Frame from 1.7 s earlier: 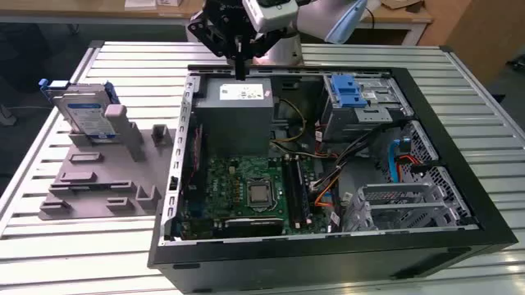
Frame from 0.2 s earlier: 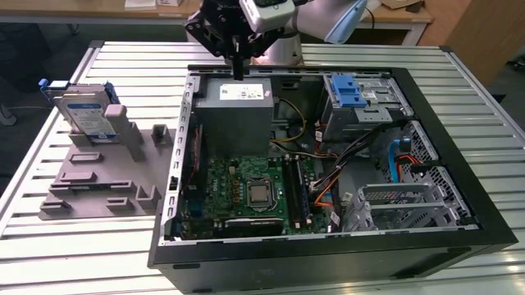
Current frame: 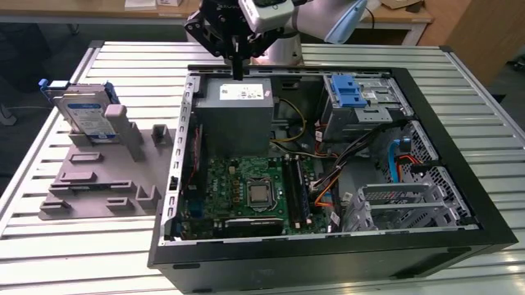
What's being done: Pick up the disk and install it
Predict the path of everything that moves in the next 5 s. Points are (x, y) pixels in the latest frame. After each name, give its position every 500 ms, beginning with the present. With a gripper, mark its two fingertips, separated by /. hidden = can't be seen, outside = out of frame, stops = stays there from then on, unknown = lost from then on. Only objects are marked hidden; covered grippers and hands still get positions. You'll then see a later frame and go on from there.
gripper: (241, 78)/(240, 78) (239, 78)/(238, 78) (237, 77)/(237, 77) (236, 77)/(235, 77) (235, 77)/(235, 77) (235, 77)/(235, 77) (234, 77)/(233, 77) (233, 77)/(232, 77) (228, 77)/(228, 77) stops

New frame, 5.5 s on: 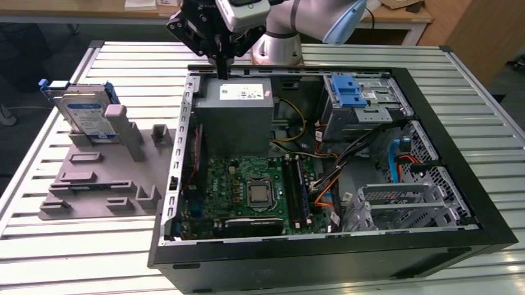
gripper: (226, 77)/(226, 77) (226, 77)/(225, 77) (225, 77)/(224, 77) (224, 78)/(224, 78) (222, 78)/(222, 78) (219, 78)/(219, 78) (218, 78)/(218, 78) (217, 78)/(216, 78) stops

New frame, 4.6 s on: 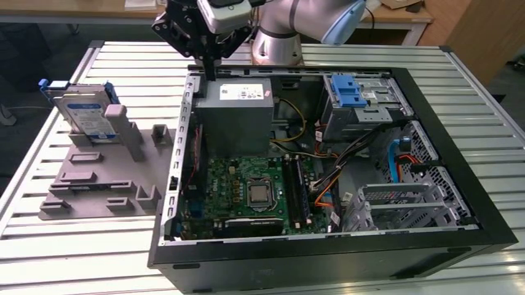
gripper: (214, 78)/(214, 78) (213, 78)/(212, 78) (212, 78)/(211, 78) (209, 78)/(209, 78) (206, 79)/(206, 79) (204, 79)/(204, 79) (203, 79)/(203, 79) (203, 79)/(202, 79) stops

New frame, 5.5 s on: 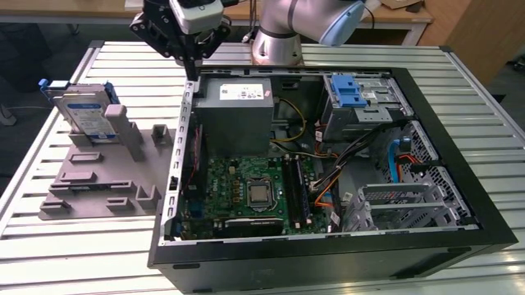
gripper: (197, 79)/(196, 79) (195, 79)/(194, 79) (192, 79)/(192, 79) (189, 79)/(189, 79) (187, 79)/(186, 79) (184, 79)/(184, 79) (182, 79)/(181, 79) stops

